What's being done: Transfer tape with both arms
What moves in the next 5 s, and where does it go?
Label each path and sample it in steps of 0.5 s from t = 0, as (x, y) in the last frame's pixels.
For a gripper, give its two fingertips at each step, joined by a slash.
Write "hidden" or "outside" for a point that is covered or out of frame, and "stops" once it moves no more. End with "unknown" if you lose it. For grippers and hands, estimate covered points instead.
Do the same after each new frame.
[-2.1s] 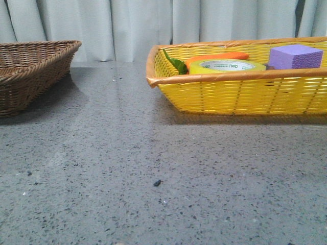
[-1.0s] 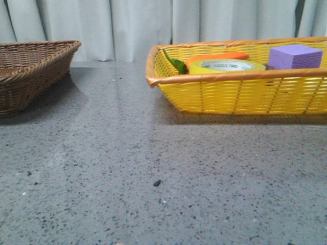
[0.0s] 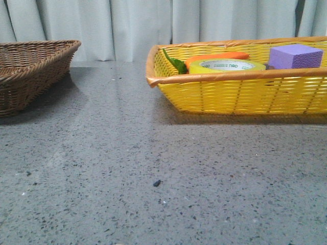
yellow tape roll: (227, 83) (227, 83) (227, 83) (227, 83) (227, 83) (228, 83) (229, 78) (213, 45) (143, 9) (124, 44) (105, 79)
right gripper: outside outside outside outside outside (184, 76)/(212, 74) (193, 83)/(205, 82) (192, 62)/(205, 61) outside outside outside

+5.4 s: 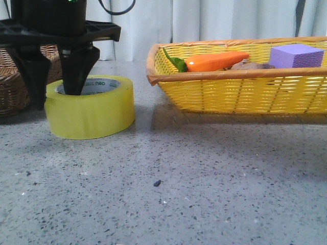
yellow tape roll: (89, 107) (89, 107) (89, 107) (89, 107) (89, 107) (89, 107) (86, 53) (83, 13) hidden hidden (0, 74)
left gripper: outside outside outside outside (113, 100)/(87, 90) (113, 121)/(98, 113) (114, 67)/(101, 60) (115, 25)/(102, 18) outside outside (22, 67)/(10, 66)

